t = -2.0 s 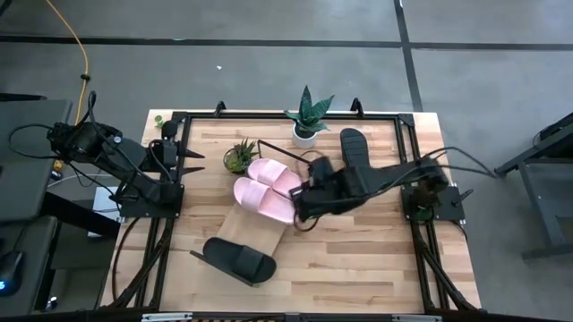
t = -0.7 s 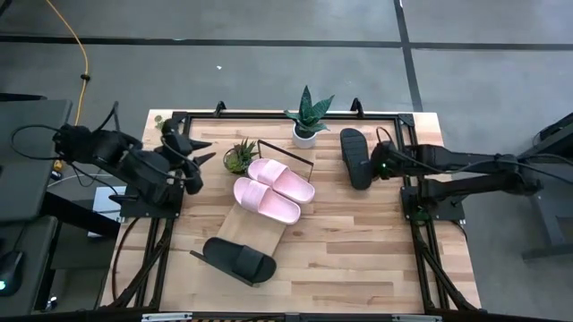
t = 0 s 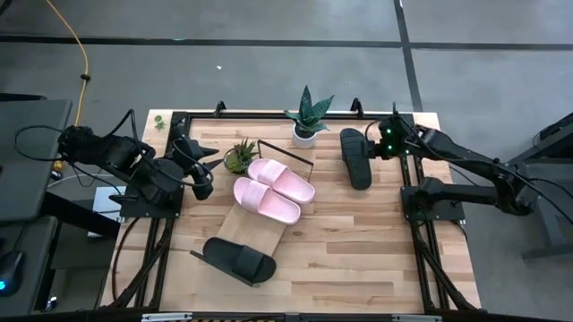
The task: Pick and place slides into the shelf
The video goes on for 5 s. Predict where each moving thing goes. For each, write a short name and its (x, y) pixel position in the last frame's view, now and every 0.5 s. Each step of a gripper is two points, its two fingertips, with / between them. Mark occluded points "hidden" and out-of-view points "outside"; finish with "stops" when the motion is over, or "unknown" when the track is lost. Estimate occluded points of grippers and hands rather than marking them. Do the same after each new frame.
robot's right gripper: (363, 152)/(371, 153) (359, 147)/(367, 147) (364, 148)/(371, 149) (365, 157)/(372, 159) (361, 157)/(366, 159) (353, 151)/(358, 154) (356, 149)/(361, 151) (367, 159)/(373, 162) (366, 160)/(372, 163) (362, 163)/(367, 166) (360, 163)/(364, 166)

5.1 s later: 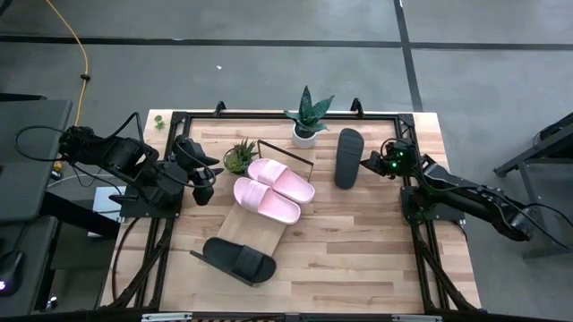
black slide sandal: (348, 158) (350, 158) (350, 159) (349, 160) (349, 160) (348, 159) (348, 159) (346, 159) (343, 153) (344, 142) (349, 127)
robot's right gripper: (360, 163)/(364, 165) (360, 161)/(364, 164) (359, 162)/(365, 167) (357, 164)/(362, 170) (355, 162)/(361, 168) (352, 162)/(357, 167) (349, 159)/(354, 165) (347, 160)/(350, 163) (344, 157)/(345, 158) (350, 143)/(350, 144) (350, 139)/(350, 137)

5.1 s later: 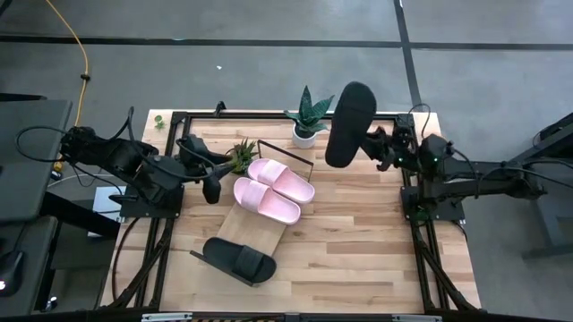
black slide sandal: (350, 124) (346, 126) (338, 129) (329, 132) (324, 133) (319, 133) (321, 131) (321, 128) (322, 125) (324, 122) (316, 116)
robot's left gripper: (232, 158)/(236, 164) (260, 162)/(264, 169) (281, 154)/(284, 162) (289, 162)/(293, 177) (290, 153)/(298, 179) (293, 151)/(299, 175) (295, 158)/(298, 172) (296, 163)/(297, 168) (295, 158)/(296, 162) (293, 155)/(295, 160) (291, 153)/(292, 157)
robot's right gripper: (352, 136)/(352, 133) (356, 135)/(353, 130) (339, 144)/(335, 137) (334, 147)/(329, 140) (331, 145)/(327, 139) (322, 147)/(318, 142) (325, 147)/(321, 141) (325, 147)/(320, 140) (325, 139)/(321, 133) (336, 141)/(330, 132) (369, 129)/(356, 112)

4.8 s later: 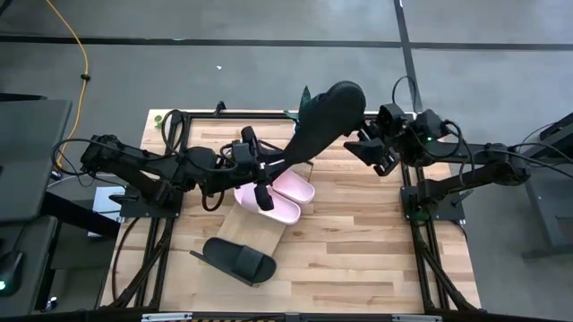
black slide sandal: (325, 121) (303, 110) (285, 138) (270, 140) (269, 159) (271, 166) (273, 170) (273, 167) (273, 167) (273, 167) (278, 162)
robot's left gripper: (293, 154)/(295, 159) (275, 143)/(276, 147) (249, 148)/(250, 153) (232, 140)/(232, 143) (233, 156)/(233, 159) (236, 160)/(236, 163) stops
robot's right gripper: (346, 141)/(335, 125) (381, 123)/(372, 110) (347, 134)/(345, 131) (327, 150)/(329, 154) (319, 162)/(320, 167) (314, 175)/(315, 181) (311, 179)/(312, 185) (308, 182)/(309, 186) (309, 177)/(310, 182) (308, 171)/(310, 176) (309, 173)/(309, 175)

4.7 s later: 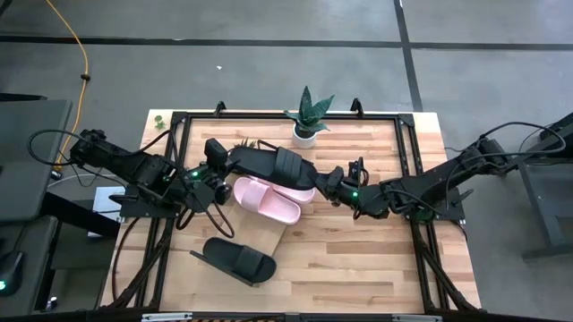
black slide sandal: (273, 167) (281, 158) (289, 149) (286, 158) (276, 178) (266, 198) (259, 211) (255, 219) (254, 228) stops
robot's left gripper: (239, 159)/(238, 162) (239, 158)/(238, 163) (238, 154)/(236, 164) (219, 142)/(223, 155) (206, 139)/(209, 150) (205, 140)/(207, 151) stops
robot's right gripper: (308, 173)/(309, 177) (310, 171)/(311, 172) (319, 161)/(319, 161) (326, 168)/(326, 168) (312, 198)/(312, 198) (296, 216)/(297, 216) (289, 223)/(289, 223) (288, 232)/(288, 233) (284, 239)/(284, 239) stops

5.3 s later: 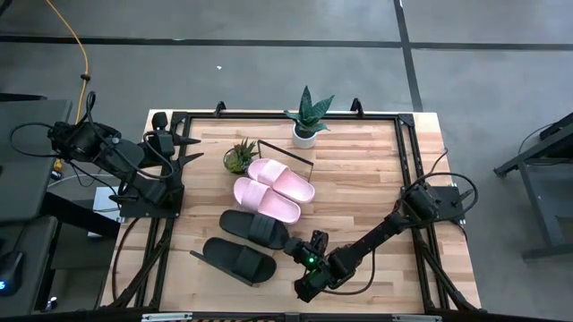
robot's left gripper: (201, 142)/(203, 153) (201, 142)/(203, 153) (201, 142)/(203, 153) (201, 142)/(203, 153) (201, 142)/(203, 153) (201, 142)/(203, 153) (201, 143)/(203, 153) (204, 163)/(202, 174) (169, 124)/(168, 135) (177, 127)/(177, 130) (188, 130)/(188, 131)
robot's right gripper: (283, 237)/(283, 237) (282, 236)/(282, 237) (280, 239)/(282, 240) (278, 240)/(283, 243) (280, 243)/(285, 247) (283, 244)/(289, 247) (303, 230)/(310, 230) (307, 191)/(313, 186) (348, 143)/(349, 143) (378, 122)/(378, 122) (384, 131)/(384, 131)

